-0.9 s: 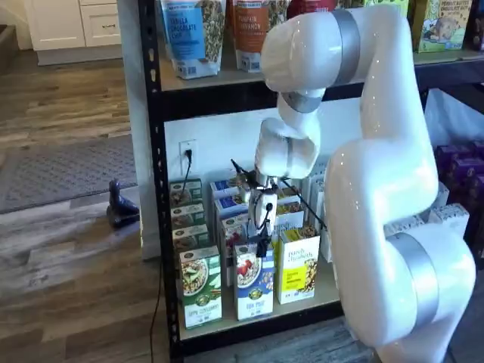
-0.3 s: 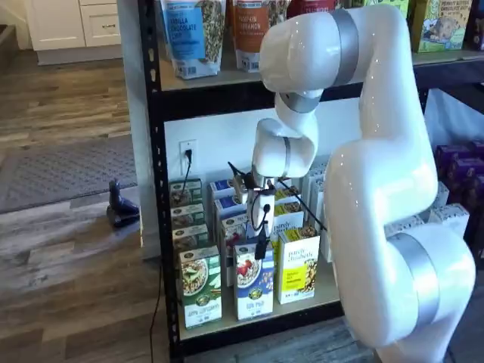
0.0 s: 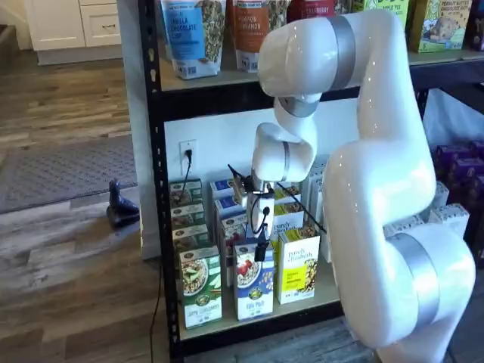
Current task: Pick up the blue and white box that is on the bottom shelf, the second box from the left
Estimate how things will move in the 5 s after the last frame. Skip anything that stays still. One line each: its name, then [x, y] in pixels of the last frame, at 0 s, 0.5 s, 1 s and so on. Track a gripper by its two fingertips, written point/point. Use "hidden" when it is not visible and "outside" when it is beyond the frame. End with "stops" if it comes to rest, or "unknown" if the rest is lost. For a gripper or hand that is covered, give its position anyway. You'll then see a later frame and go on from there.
robot gripper: [259, 261]/[253, 245] [257, 260]/[252, 245] [255, 259]/[250, 244] [257, 261]/[251, 247] [259, 266]/[253, 251] [259, 269]/[253, 256] [259, 272]/[254, 260] [258, 273]/[254, 261] stops

